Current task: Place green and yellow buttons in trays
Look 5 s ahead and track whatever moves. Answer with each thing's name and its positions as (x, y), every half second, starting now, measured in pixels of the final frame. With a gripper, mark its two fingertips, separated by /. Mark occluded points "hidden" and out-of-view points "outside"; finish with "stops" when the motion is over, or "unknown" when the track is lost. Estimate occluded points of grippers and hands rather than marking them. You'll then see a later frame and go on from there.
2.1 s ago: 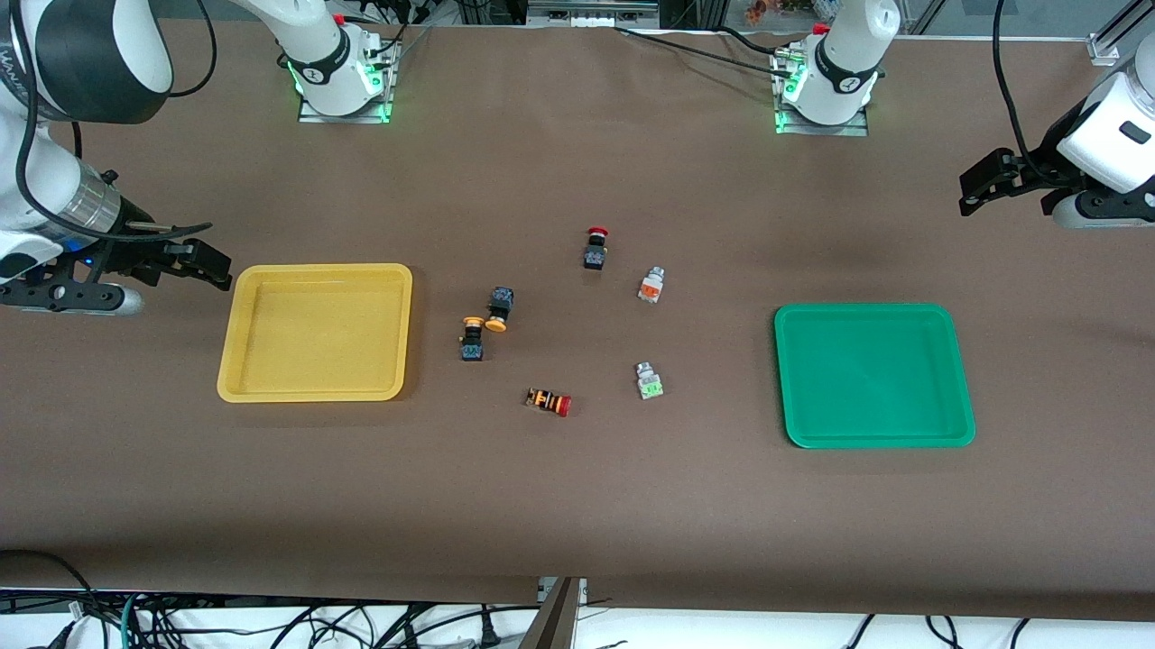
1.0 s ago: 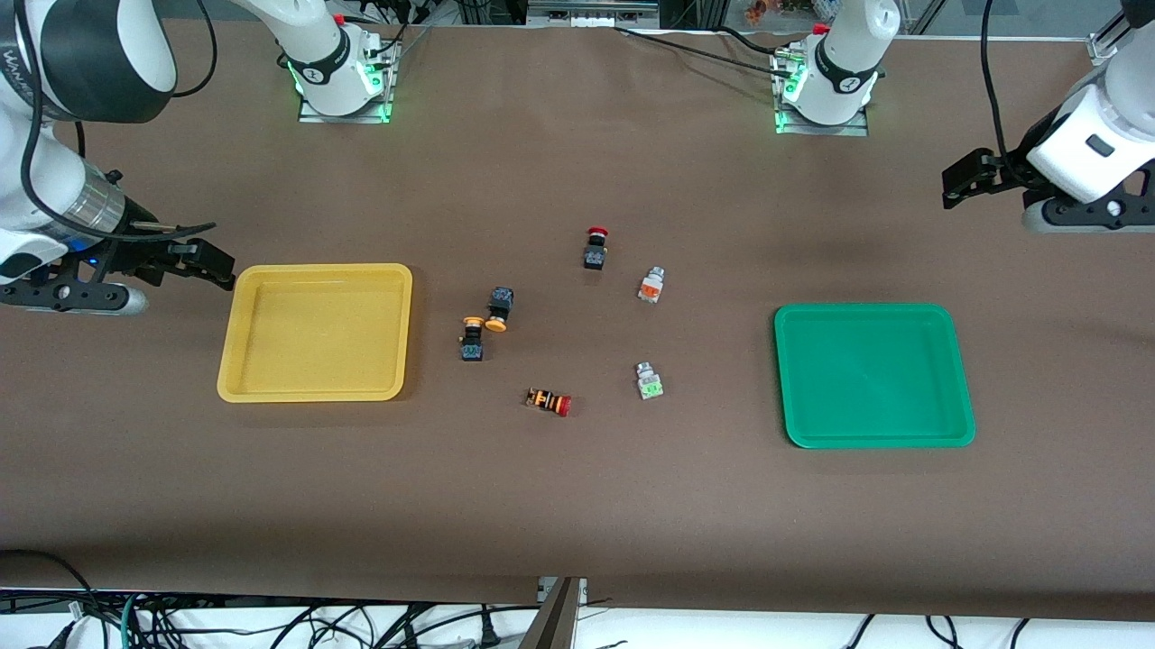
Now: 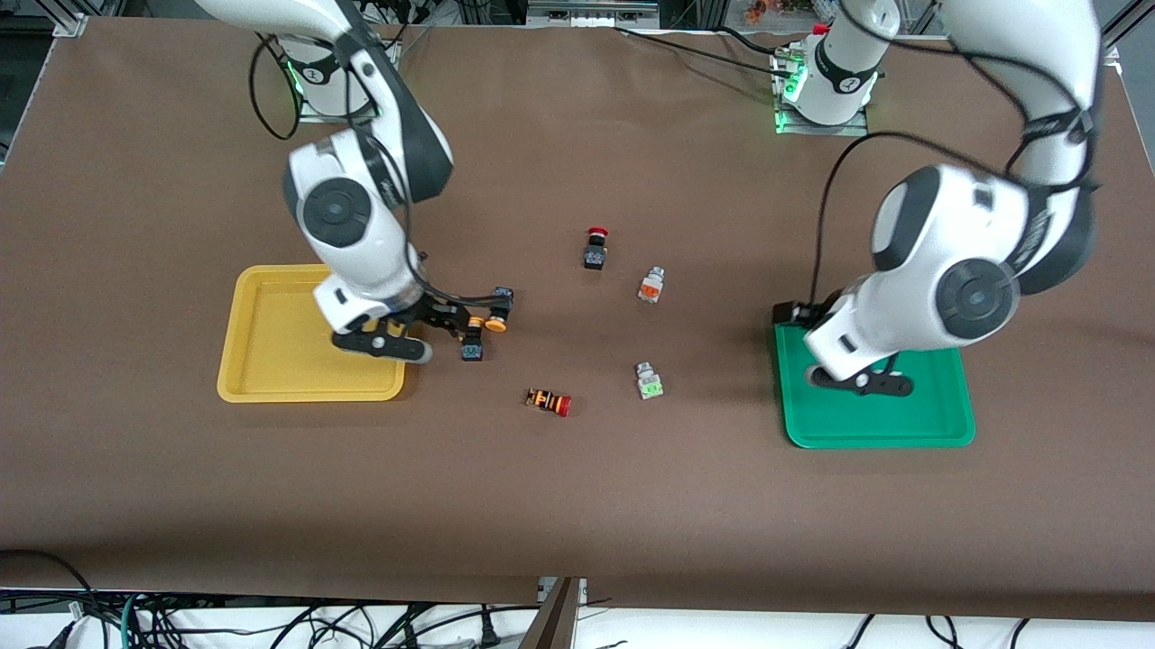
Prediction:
yellow button with black body: (471, 339) (471, 339) (471, 339) (471, 339) (471, 339) hidden hidden hidden hidden (278, 346) (278, 346)
white and orange button: (652, 285) hidden hidden hidden hidden hidden hidden hidden hidden (837, 377) (837, 377)
robot's left gripper: (781, 319)/(838, 326) (667, 318)/(716, 323) (641, 303)/(688, 308) (630, 277)/(674, 284) (635, 279)/(655, 283) (715, 310)/(737, 314) (830, 357)/(851, 364) (810, 363)/(851, 381) (720, 367)/(773, 367) (622, 387)/(668, 375) (632, 392)/(677, 382)
robot's right gripper: (402, 324)/(455, 333) (424, 351)/(469, 361) (452, 340)/(495, 352) (458, 342)/(497, 353) (468, 348)/(489, 353) (425, 359)/(447, 363) (322, 369)/(346, 370) (262, 357)/(285, 356) (251, 348)/(290, 347) (271, 341)/(319, 343) (388, 318)/(433, 328)

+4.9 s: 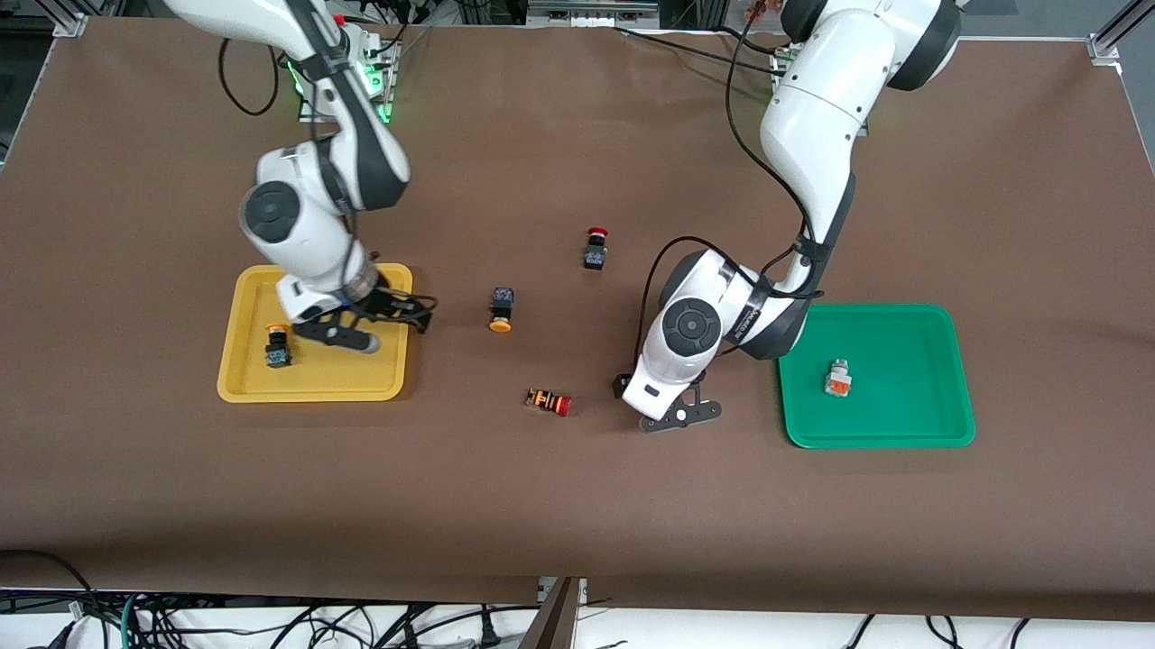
yellow button with black body: (500, 310) (500, 310) (500, 310) (502, 310) (467, 332) (371, 350) (347, 351) stops
robot's left gripper: (629, 391)/(675, 381) (642, 388)/(667, 383) (679, 374)/(701, 370) (823, 374)/(847, 377) (894, 385)/(914, 394) (872, 371)/(916, 391) (898, 303)/(963, 318) (966, 245)/(1046, 246) (957, 236)/(1034, 237) stops
robot's right gripper: (374, 320)/(419, 330) (460, 305)/(501, 319) (481, 308)/(519, 322) (497, 312)/(515, 318) (466, 331)/(485, 336) (367, 357)/(390, 360) (330, 356)/(352, 356) (309, 348)/(349, 350) (244, 344)/(294, 348) (142, 333)/(193, 333) (48, 320)/(102, 315)

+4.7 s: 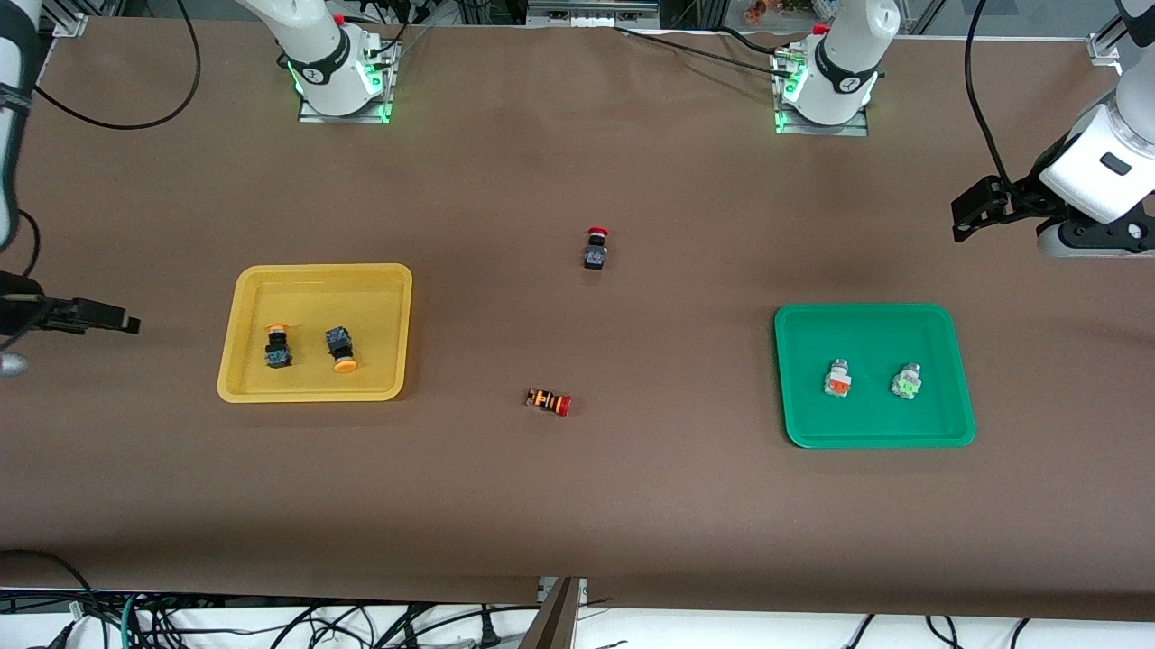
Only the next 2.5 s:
robot's right gripper: (88, 328)/(138, 326) (26, 308)/(85, 302) (59, 308)/(119, 304) (92, 313)/(156, 316) (91, 280)/(159, 286) (109, 280)/(175, 286)

